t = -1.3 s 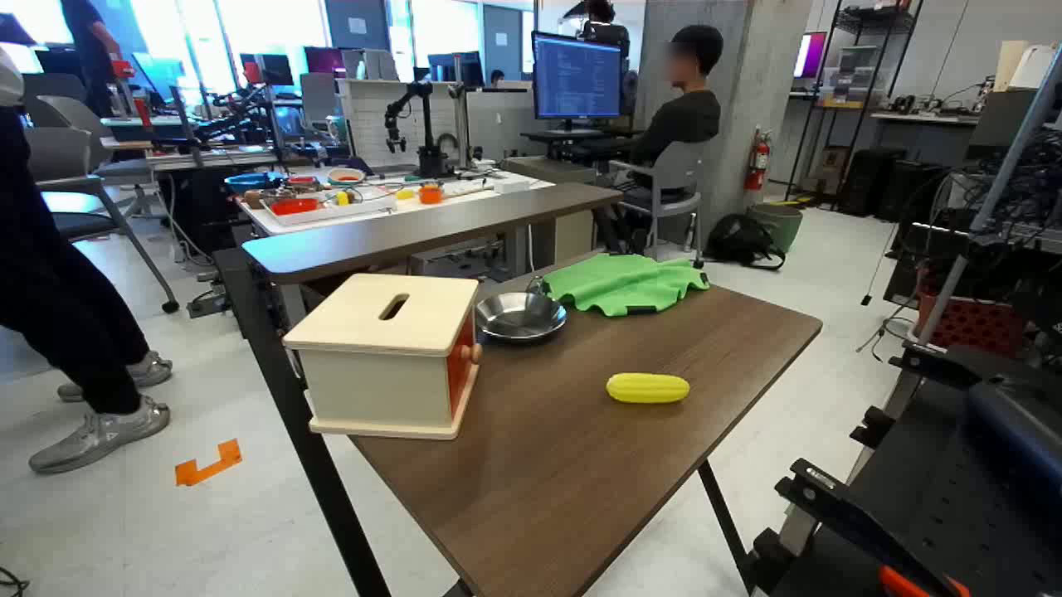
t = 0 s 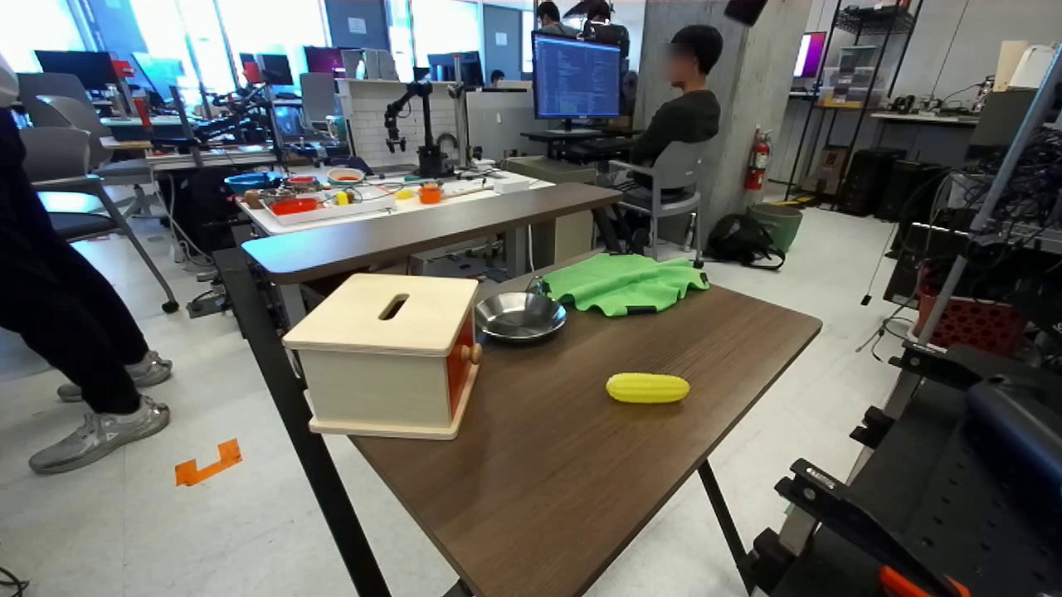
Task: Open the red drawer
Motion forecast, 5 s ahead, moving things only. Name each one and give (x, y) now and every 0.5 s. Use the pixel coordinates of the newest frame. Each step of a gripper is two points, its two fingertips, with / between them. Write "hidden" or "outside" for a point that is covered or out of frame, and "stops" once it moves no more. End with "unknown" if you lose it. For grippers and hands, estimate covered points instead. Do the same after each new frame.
gripper: (741, 14)/outside (590, 145)/(548, 122) (607, 251)/(589, 256) (636, 290)/(622, 324) (607, 291)/(583, 336) (572, 305)/(543, 350) (531, 321)/(506, 368) (513, 329)/(493, 373) (485, 339)/(467, 377) (479, 355)/(473, 369) (481, 356)/(475, 369)

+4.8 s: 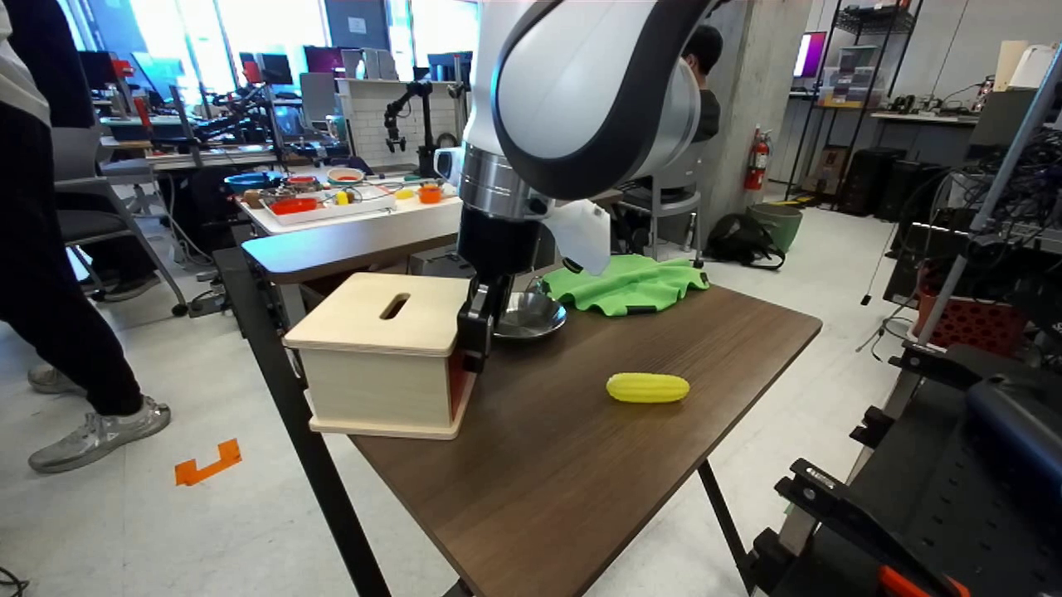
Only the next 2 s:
red-fronted wooden drawer: (397, 358) (404, 358) (426, 358) (450, 358) (465, 359)
gripper: (479, 356)/(474, 369) (488, 356)/(483, 369) (511, 358)/(507, 370) (534, 359)/(530, 371) (547, 357)/(544, 370)

